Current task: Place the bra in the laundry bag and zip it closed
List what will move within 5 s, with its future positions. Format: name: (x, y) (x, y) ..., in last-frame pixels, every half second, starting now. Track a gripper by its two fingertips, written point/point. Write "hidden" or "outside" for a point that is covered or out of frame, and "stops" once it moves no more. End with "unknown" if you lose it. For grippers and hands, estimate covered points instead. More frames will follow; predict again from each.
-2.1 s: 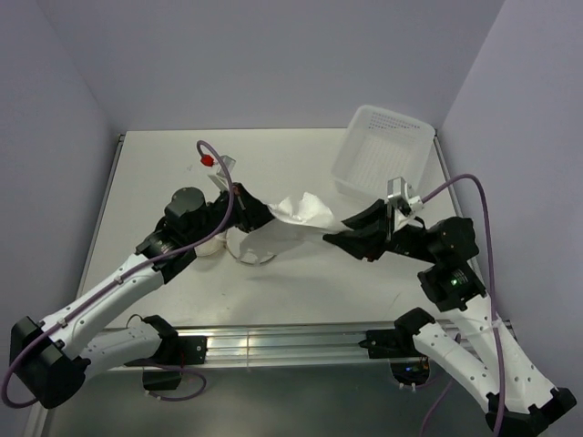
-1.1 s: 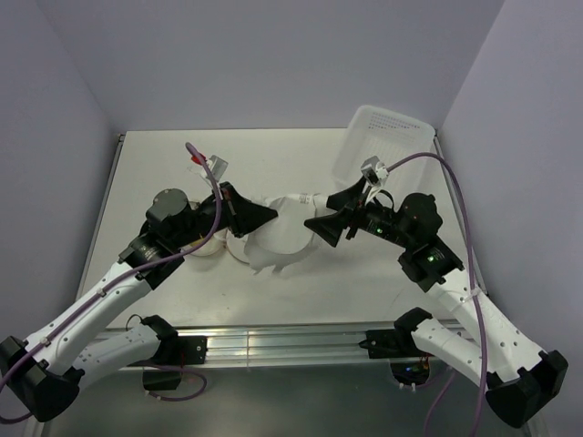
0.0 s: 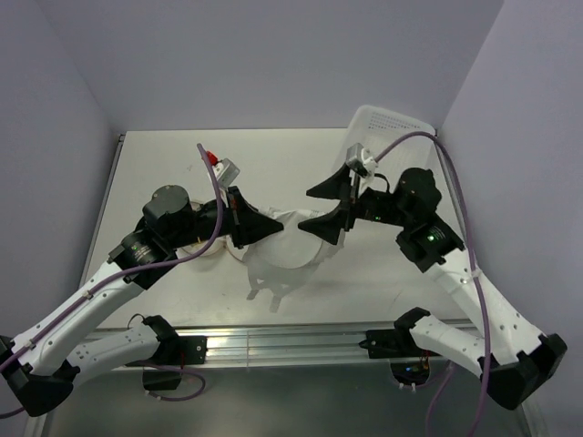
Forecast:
white bra: (291, 244) (288, 240) (286, 228) (277, 210) (272, 205) (252, 195) (230, 208) (224, 231) (233, 236) (245, 249) (250, 264)
round mesh laundry bag: (221, 234) (221, 234) (221, 234) (221, 234) (223, 233) (235, 230) (238, 236) (238, 241) (241, 246) (245, 259) (245, 273)
yellow garment: (196, 227) hidden hidden (196, 227) (198, 227) (211, 228) hidden hidden hidden hidden hidden
robot's left gripper: (282, 224)/(282, 224) (282, 222)/(282, 222) (242, 201)/(263, 206) (162, 233)/(180, 222) (181, 238)/(181, 238) (212, 235)/(212, 235) (212, 243)/(212, 243) (214, 245)/(214, 245) (225, 247)/(225, 247) (243, 244)/(243, 244) (255, 272)/(255, 272)
robot's right gripper: (299, 223)/(306, 193) (294, 250)/(293, 224) (290, 221)/(290, 221) (285, 204)/(286, 203) (284, 198)/(284, 197) (265, 181)/(265, 181) (231, 207)/(231, 207) (236, 236)/(236, 236) (232, 221)/(232, 221) (238, 249)/(238, 249) (237, 272)/(237, 272)

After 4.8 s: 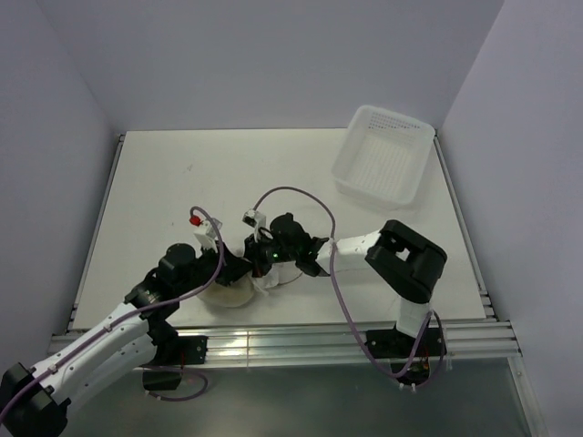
white bra: (253, 269) (244, 251) (249, 257) (242, 264) (247, 268) (252, 269) (254, 271) (256, 271) (263, 270) stops
round mesh laundry bag: (245, 276) (246, 268) (249, 272) (244, 271) (249, 272) (256, 272) (256, 272) (257, 272) (261, 271) stops
robot's left gripper: (254, 265)/(254, 265) (237, 254)/(256, 258) (209, 251)/(233, 247) (202, 250)/(222, 246) (198, 271)/(211, 267) (202, 269)/(219, 261) (213, 260)/(223, 256) (223, 263)/(230, 260) (229, 260)/(229, 260) (228, 254)/(234, 252) (233, 265)/(241, 263)
robot's right gripper: (234, 272)/(234, 272) (239, 254)/(239, 254) (244, 254)/(244, 254) (244, 258)/(244, 258) (253, 264)/(254, 264) (259, 266)/(259, 266) (259, 268)/(259, 268) (261, 269)/(262, 268) (268, 266)/(268, 266) stops

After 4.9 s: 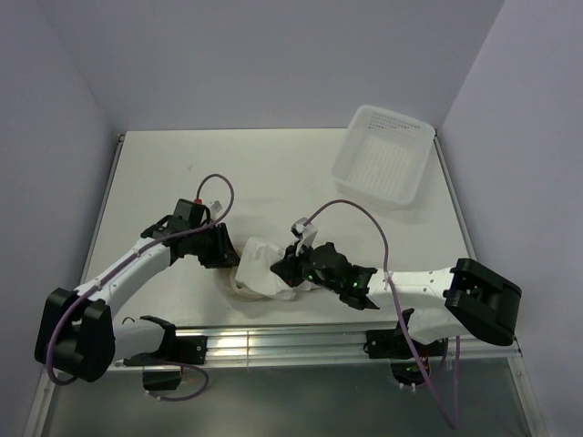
white bra: (266, 269) (269, 269) (269, 269) (262, 273) (265, 262) (271, 257) (273, 264) (269, 268) (268, 272) (265, 272) (251, 272)
round mesh laundry bag: (263, 270) (264, 269) (267, 261) (262, 262) (266, 246) (271, 238) (267, 244) (271, 248) (277, 253) (274, 254) (265, 256)
robot's left gripper: (232, 264)/(240, 262) (241, 259)/(241, 259) (240, 241)/(240, 241) (253, 242)/(253, 242) (256, 249)/(256, 249) (262, 255)/(262, 255) (255, 261)/(255, 261) (249, 259)/(249, 259) (248, 255)/(248, 255) (248, 254)/(248, 254) (241, 240)/(241, 240)
robot's right gripper: (272, 266)/(272, 266) (274, 267)/(274, 267) (275, 268)/(275, 268) (255, 271)/(255, 271) (259, 243)/(259, 243) (265, 242)/(266, 242) (265, 244)/(289, 244) (281, 238)/(306, 237) (316, 259)/(339, 264) (322, 256)/(339, 261) (324, 260)/(324, 260)

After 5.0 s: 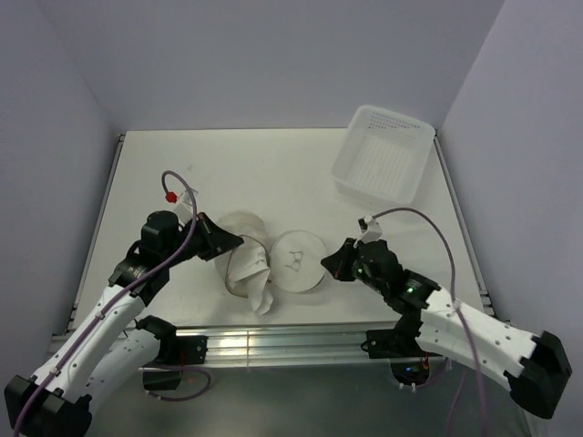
white bra: (251, 272) (257, 256) (261, 258) (266, 252) (279, 256) (273, 265) hidden hidden hidden hidden hidden
round mesh laundry bag: (265, 256) (278, 247) (275, 248) (276, 247) (278, 255) (273, 256) (271, 254) (267, 247) (262, 243) stops
robot's left gripper: (241, 240)/(241, 240) (234, 237)/(234, 237) (235, 242)/(235, 242) (243, 237)/(243, 237) (260, 240)/(260, 240) (256, 236)/(256, 236) (253, 229)/(253, 229) (257, 214)/(258, 214) (254, 207)/(267, 204) (214, 227)/(234, 222) (229, 262)/(234, 259)
robot's right gripper: (324, 260)/(324, 260) (324, 221)/(324, 221) (324, 222)/(324, 222) (340, 226)/(340, 226) (326, 226)/(326, 226) (247, 256)/(269, 245) (304, 234)/(324, 237) (290, 232)/(302, 235) (288, 232)/(296, 235) stops

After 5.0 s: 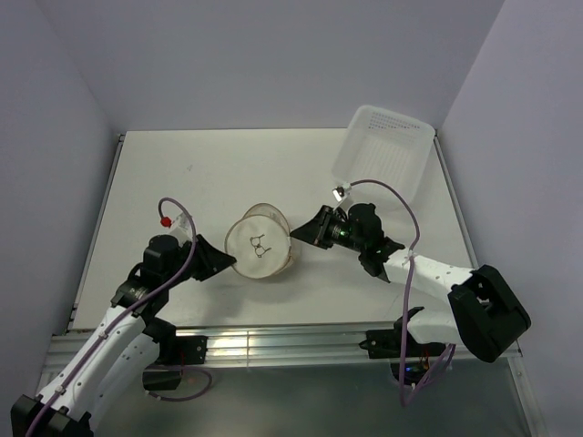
round mesh laundry bag: (261, 242) (266, 233) (268, 232) (269, 234) (276, 236) stops
robot's left gripper: (231, 260)/(234, 259) (240, 236)/(240, 236) (247, 234)/(247, 234) (244, 232)/(244, 232) (243, 221)/(250, 218) (269, 257)/(277, 257) (295, 264)/(307, 265) (301, 256)/(312, 257) (302, 250)/(311, 251) (301, 250)/(301, 250) (273, 259)/(273, 259)
robot's right gripper: (291, 232)/(293, 233) (290, 235)/(303, 238) (285, 230)/(295, 233) (288, 227)/(289, 227) (299, 234)/(299, 235) (302, 236)/(302, 236) (304, 237)/(304, 238) (303, 238)/(303, 238) (302, 236)/(303, 237) stops

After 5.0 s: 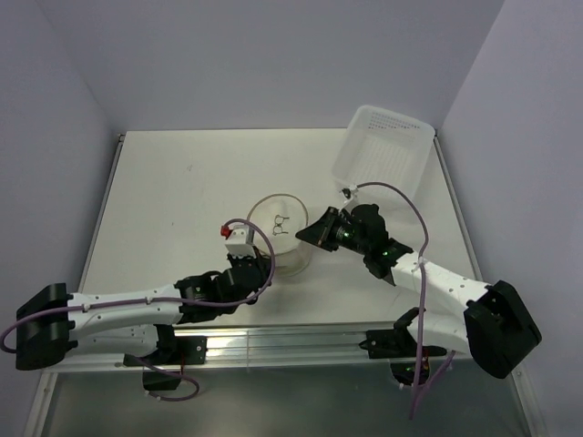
round mesh laundry bag: (279, 234) (267, 235) (276, 239) (278, 240) (277, 237) (279, 223) (275, 219) stops
robot's left gripper: (271, 259)/(271, 259) (265, 262)/(265, 262) (288, 259)/(288, 259) (292, 262)/(292, 262) (283, 261)/(283, 261) (241, 259)/(241, 259) (263, 248)/(274, 248) (271, 244)/(279, 244) (271, 243)/(281, 242) (265, 238)/(276, 238) (264, 240)/(275, 240)
robot's right gripper: (298, 234)/(299, 234) (280, 214)/(295, 217) (302, 250)/(314, 253) (294, 248)/(300, 250) (297, 241)/(297, 241) (296, 209)/(296, 209) (296, 215)/(296, 215) stops

